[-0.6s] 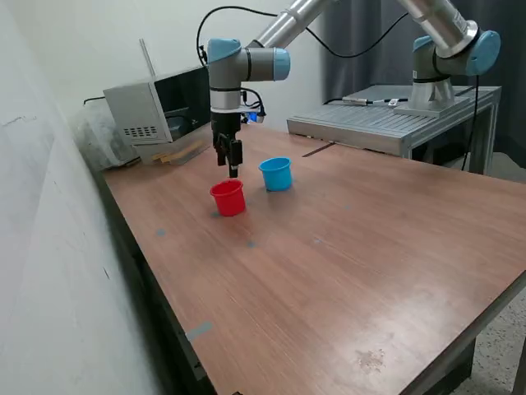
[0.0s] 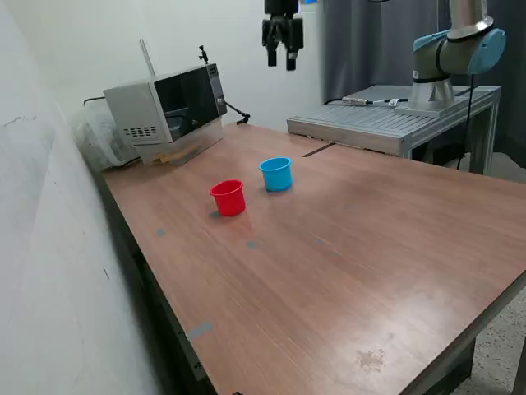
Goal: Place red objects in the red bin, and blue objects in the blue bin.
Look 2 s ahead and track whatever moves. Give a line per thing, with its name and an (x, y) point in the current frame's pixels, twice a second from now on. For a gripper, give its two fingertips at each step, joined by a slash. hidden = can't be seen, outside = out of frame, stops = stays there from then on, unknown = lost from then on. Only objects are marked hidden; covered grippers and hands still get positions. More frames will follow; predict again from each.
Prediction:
gripper: (273, 67)/(290, 71) outside outside outside outside

